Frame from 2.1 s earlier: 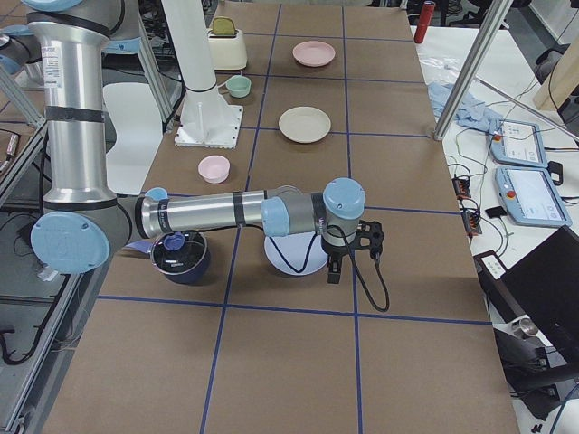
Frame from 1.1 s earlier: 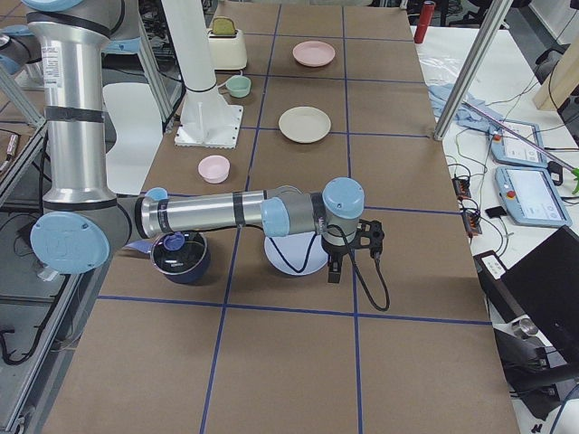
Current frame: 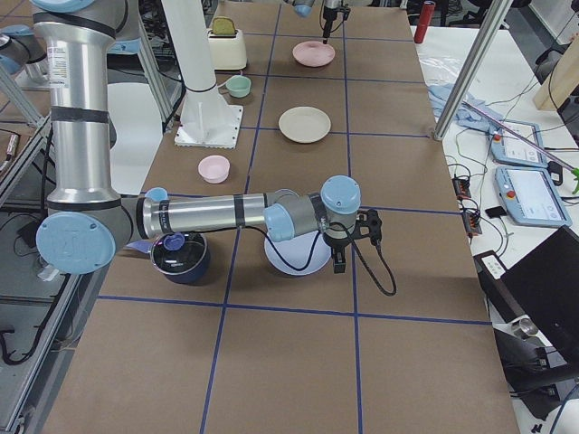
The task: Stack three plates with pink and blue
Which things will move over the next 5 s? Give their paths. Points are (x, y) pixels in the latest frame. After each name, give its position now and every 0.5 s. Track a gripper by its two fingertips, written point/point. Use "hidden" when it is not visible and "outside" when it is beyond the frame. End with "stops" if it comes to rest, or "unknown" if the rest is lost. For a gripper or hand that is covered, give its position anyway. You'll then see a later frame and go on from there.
pink plate: (314, 53) (316, 56) (318, 59) (314, 75) (309, 95) (304, 114) (304, 124) stops
robot's left gripper: (327, 38)/(324, 45) (324, 45)/(322, 49) (321, 49)/(321, 49) (323, 55)/(322, 55) (311, 86)/(311, 86) (304, 100)/(304, 100) (310, 97)/(309, 100) (318, 89)/(317, 92) stops
robot's right gripper: (334, 239)/(337, 267) (334, 237)/(337, 265) (334, 236)/(336, 264) (332, 223)/(332, 250) (325, 213)/(326, 239) (323, 212)/(323, 238) (321, 215)/(321, 241) (305, 233)/(306, 258) (299, 253)/(298, 276) (295, 267)/(295, 285) (296, 266)/(296, 269)

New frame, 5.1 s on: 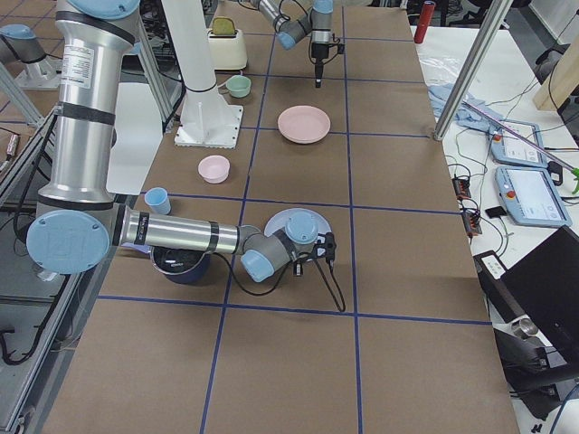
blue plate: (298, 238) (301, 197) (303, 156) (306, 115) (305, 118) stops
robot's left gripper: (317, 86)/(317, 89) (320, 80)/(320, 83) (331, 63)/(330, 64) (332, 60)/(331, 62) (331, 60)/(331, 62) (331, 60)/(330, 62) (336, 47)/(332, 50) (342, 19)/(335, 25) outside/(339, 5) stops
robot's right gripper: (298, 260)/(298, 263) (317, 199)/(316, 201) (312, 146)/(311, 147) (300, 130)/(299, 131) (298, 130)/(297, 133) (303, 128)/(297, 145) (319, 169)/(314, 191) (323, 220)/(323, 245) (317, 250)/(319, 279) stops

